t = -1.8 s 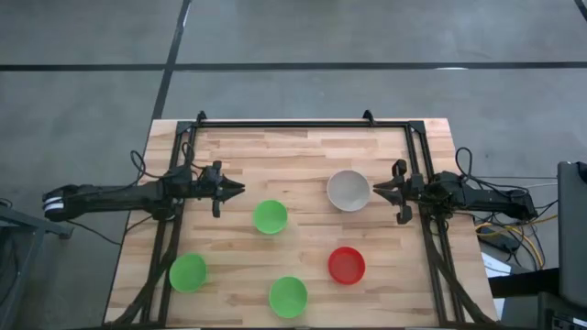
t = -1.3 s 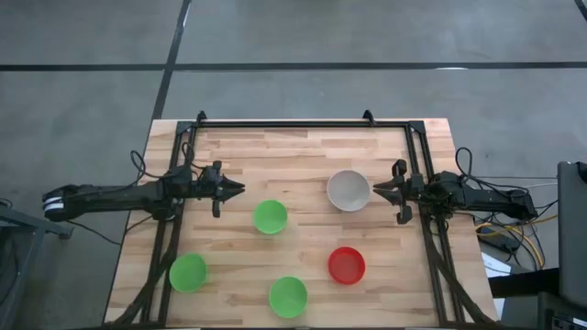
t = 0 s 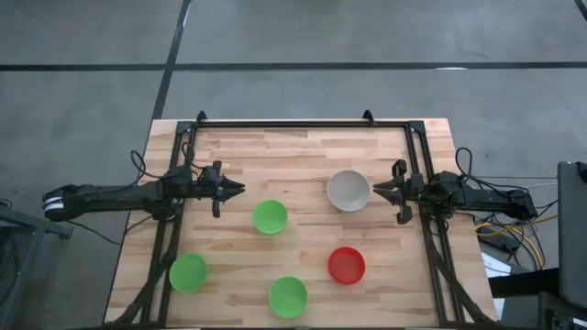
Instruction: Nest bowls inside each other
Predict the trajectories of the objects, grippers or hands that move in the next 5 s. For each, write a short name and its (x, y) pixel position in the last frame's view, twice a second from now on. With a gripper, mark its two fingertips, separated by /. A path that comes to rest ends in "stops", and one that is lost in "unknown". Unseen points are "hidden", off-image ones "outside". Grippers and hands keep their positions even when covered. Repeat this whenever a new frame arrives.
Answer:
robot's left gripper: (244, 186)/(244, 189) (244, 186)/(244, 189) (244, 186)/(244, 189) (244, 183)/(244, 186) (245, 180)/(245, 184) (242, 173)/(242, 177) (246, 171)/(247, 174) (257, 174)/(258, 176) (253, 179)/(255, 181) (253, 184)/(255, 186) (259, 188)/(261, 190)

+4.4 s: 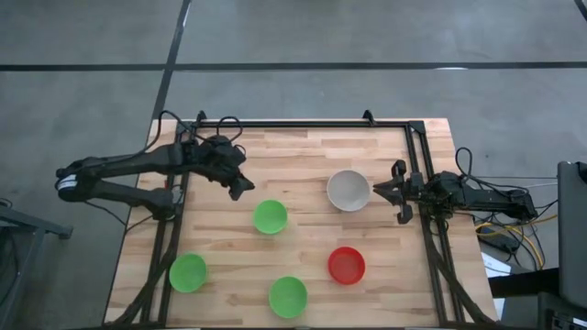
robot's left gripper: (253, 184)/(254, 186) (258, 188)/(260, 190) (256, 197)/(258, 198) (254, 199)/(257, 200) (254, 201)/(257, 203) (256, 200)/(258, 202) (250, 202)/(257, 205) (255, 203)/(261, 207) (253, 205)/(259, 209) stops

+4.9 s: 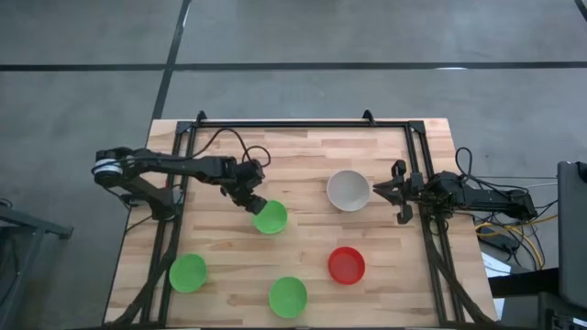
green bowl: (271, 216) (271, 216) (271, 217) (272, 217) (274, 212) (284, 198) (297, 188) (306, 188) (303, 182) (303, 179) (305, 177)
robot's left gripper: (253, 208)/(259, 212) (255, 209)/(260, 212) (256, 212)/(258, 213) (258, 212)/(259, 212) (261, 203)/(261, 203) (271, 186)/(271, 186) (285, 176)/(285, 177) (295, 175)/(295, 175) (288, 171)/(288, 171) (289, 167)/(289, 167) (291, 166)/(291, 166)

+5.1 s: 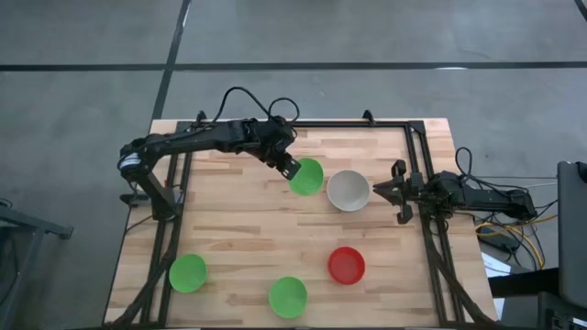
green bowl: (305, 176) (299, 180) (292, 184) stops
robot's left gripper: (292, 165)/(292, 165) (287, 172)/(287, 172) (276, 175)/(276, 175) (274, 174)/(275, 174) (277, 175)/(277, 175) stops

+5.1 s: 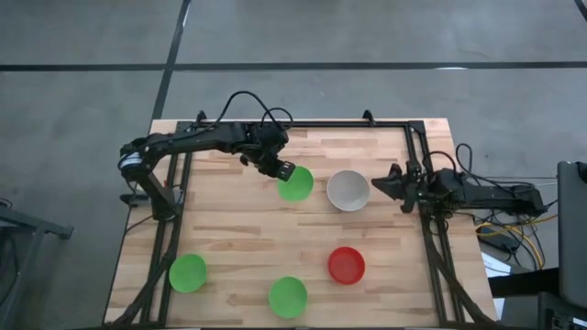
green bowl: (294, 183) (295, 183) (296, 183) (296, 182) (296, 182) (296, 181) (296, 179) (296, 175) (297, 172) (298, 170) (301, 169)
robot's left gripper: (280, 175)/(280, 175) (280, 174)/(280, 174) (280, 173)/(280, 173) (280, 173)/(280, 173) (281, 172)/(281, 172) (281, 172)/(281, 172) (281, 170)/(281, 170) (280, 166)/(280, 166) stops
robot's right gripper: (372, 183)/(371, 181) (361, 177)/(361, 176) (342, 179)/(344, 177) (320, 179)/(322, 177) (311, 177)/(313, 175) (310, 180)/(312, 178) (313, 179)/(315, 178) (311, 156)/(314, 155) (326, 162)/(328, 161) (315, 166)/(318, 165) (317, 169)/(320, 169)

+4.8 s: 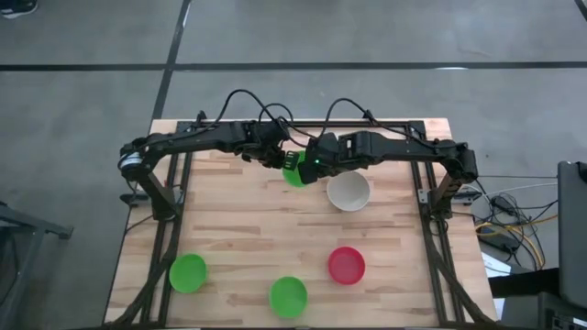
green bowl: (300, 169) (302, 169) (304, 169) (307, 169) (308, 169) (310, 167) stops
robot's left gripper: (283, 163)/(284, 163) (283, 163)/(283, 163) (287, 164)/(288, 164) (291, 163)/(291, 163) (291, 163)/(291, 163) (297, 161)/(298, 161) stops
robot's right gripper: (317, 169)/(320, 168) (318, 161)/(320, 160) (316, 167)/(318, 166) (317, 171)/(319, 169) (325, 168)/(327, 166) (324, 167)/(327, 166) (327, 160)/(330, 159) (327, 158)/(329, 156) (326, 156)/(328, 155) (327, 159)/(330, 157) (330, 162)/(332, 161)

